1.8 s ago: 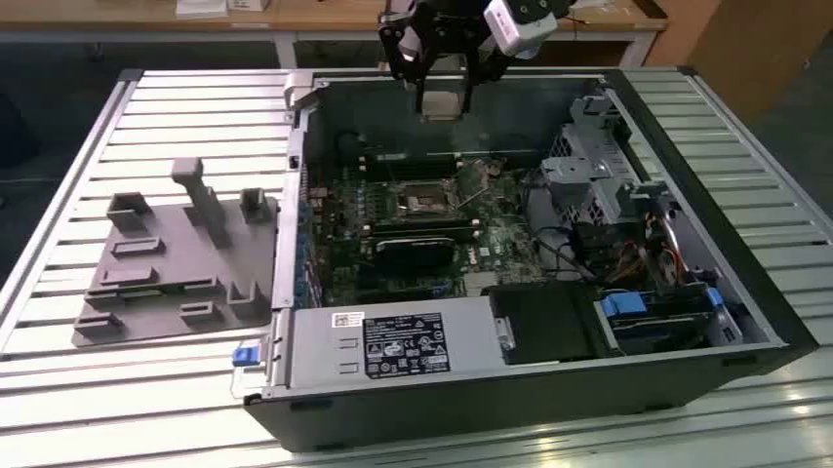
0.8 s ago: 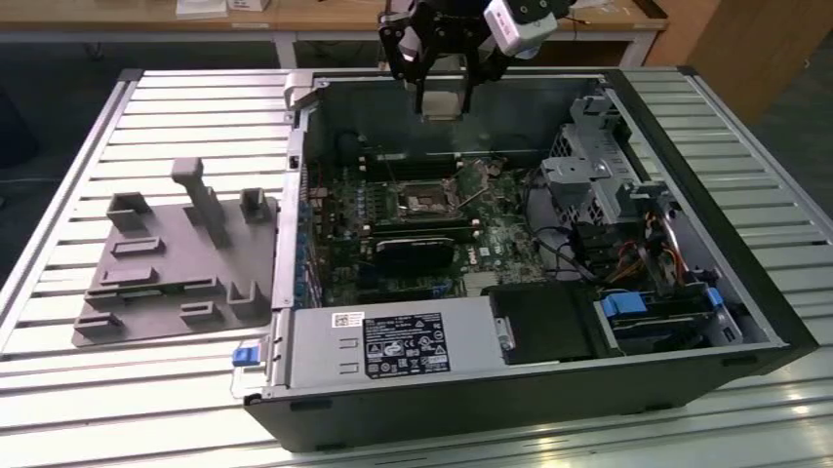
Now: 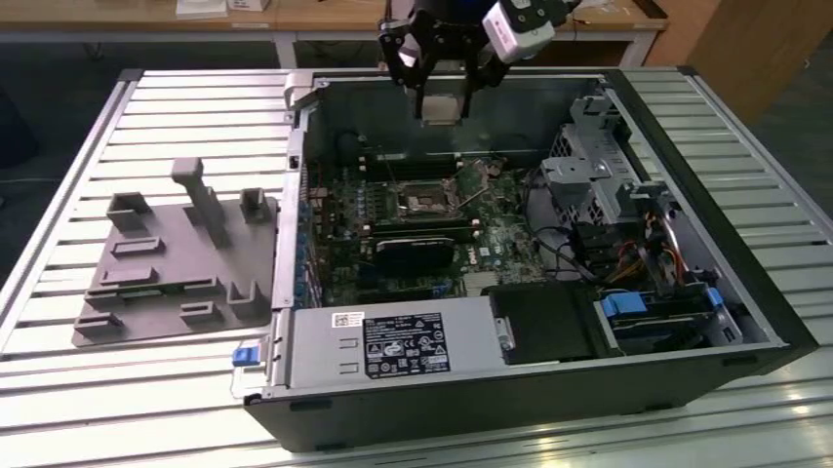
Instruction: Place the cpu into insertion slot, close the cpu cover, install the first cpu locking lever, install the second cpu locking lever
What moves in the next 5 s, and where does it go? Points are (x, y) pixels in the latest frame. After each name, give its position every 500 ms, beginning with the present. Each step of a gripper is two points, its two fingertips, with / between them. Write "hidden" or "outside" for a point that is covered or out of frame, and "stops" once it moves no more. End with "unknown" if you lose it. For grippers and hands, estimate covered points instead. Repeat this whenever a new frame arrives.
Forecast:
square silver CPU: (441, 110) (440, 117) (440, 123) (439, 129) (439, 135) (439, 140) (439, 146) (439, 150) (439, 154) (439, 158) (439, 161)
gripper: (458, 124)/(421, 124) (457, 130)/(421, 130) (456, 136)/(420, 136) (455, 141)/(420, 142) (454, 147)/(419, 147) (454, 152)/(419, 153) (454, 156)/(419, 157) (454, 161)/(420, 162) (454, 163)/(420, 164) (455, 167)/(421, 166) (455, 172)/(422, 168)

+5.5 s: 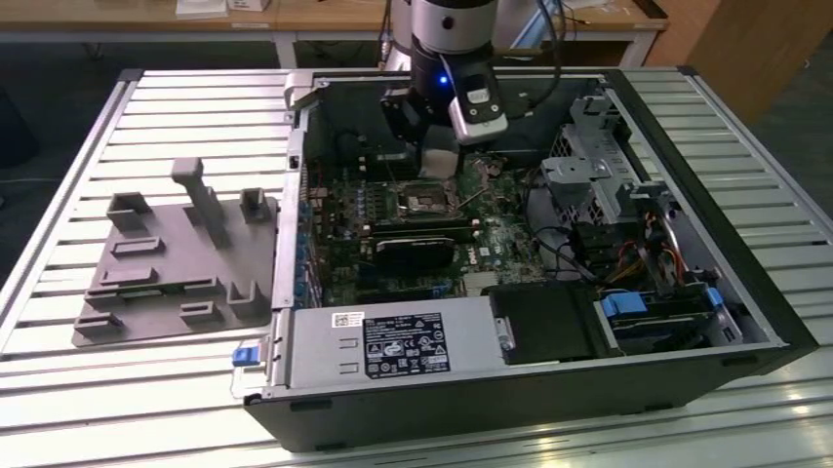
square silver CPU: (439, 164) (439, 167) (439, 169) (439, 172) (437, 175) (437, 177) (438, 179) (438, 181) stops
gripper: (456, 176)/(423, 170) (456, 180)/(424, 172) (456, 183)/(425, 173) (456, 187)/(425, 175) (455, 190)/(426, 177) (454, 192)/(426, 178) (453, 195)/(427, 179) (453, 197)/(429, 180) (452, 200)/(430, 181) stops

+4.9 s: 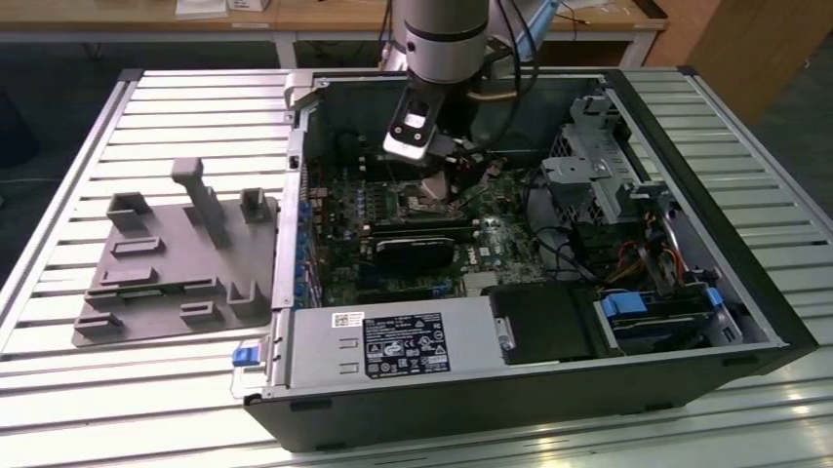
gripper: (451, 204)/(432, 184) (450, 207)/(433, 185) (449, 209)/(435, 186) (447, 211)/(436, 188) (446, 213)/(437, 189) (445, 213)/(437, 189) (443, 211)/(436, 188) (441, 210)/(435, 187) (439, 211)/(434, 188) stops

